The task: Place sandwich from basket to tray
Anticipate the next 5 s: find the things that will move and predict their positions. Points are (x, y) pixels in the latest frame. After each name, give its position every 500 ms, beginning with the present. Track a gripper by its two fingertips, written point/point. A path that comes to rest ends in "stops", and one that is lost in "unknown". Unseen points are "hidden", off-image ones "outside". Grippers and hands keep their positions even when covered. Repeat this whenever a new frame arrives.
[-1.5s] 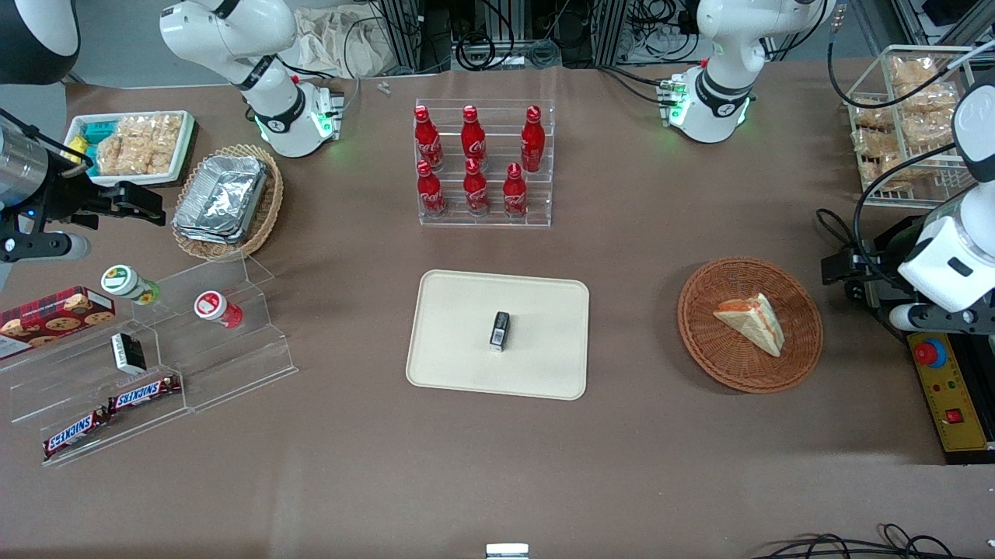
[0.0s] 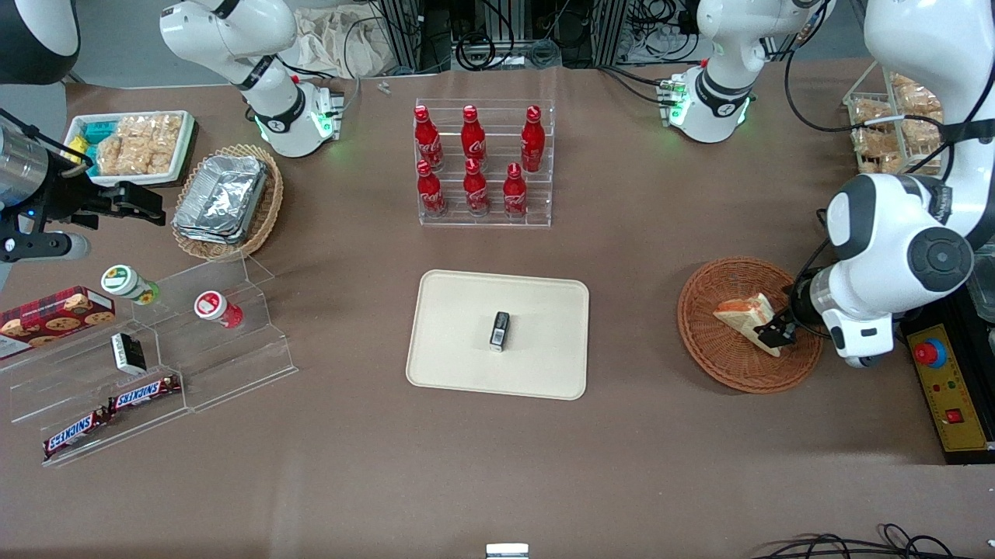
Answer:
right gripper: (776, 317)/(760, 335) (770, 316)/(755, 332) (764, 314)/(749, 329) (763, 315)/(750, 329) (769, 319)/(758, 333) (727, 326)/(715, 335) (662, 336)/(647, 338) (596, 346)/(579, 340) (569, 351)/(551, 347) (567, 349)/(547, 348) (582, 353)/(558, 346)

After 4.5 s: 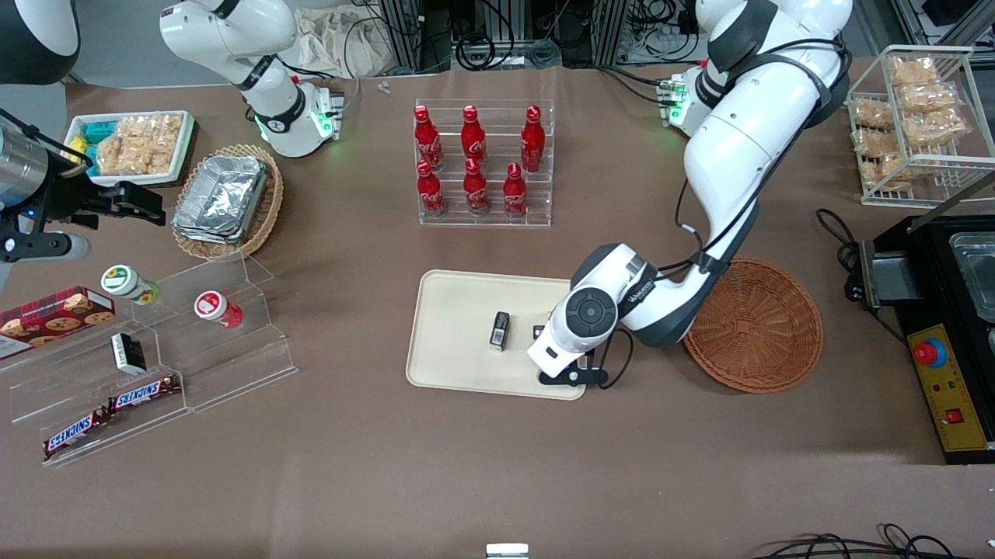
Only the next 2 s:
right gripper: (567, 349)/(547, 348) (584, 354)/(559, 346) (693, 350)/(669, 335) (799, 327)/(778, 309) (801, 306)/(780, 289)

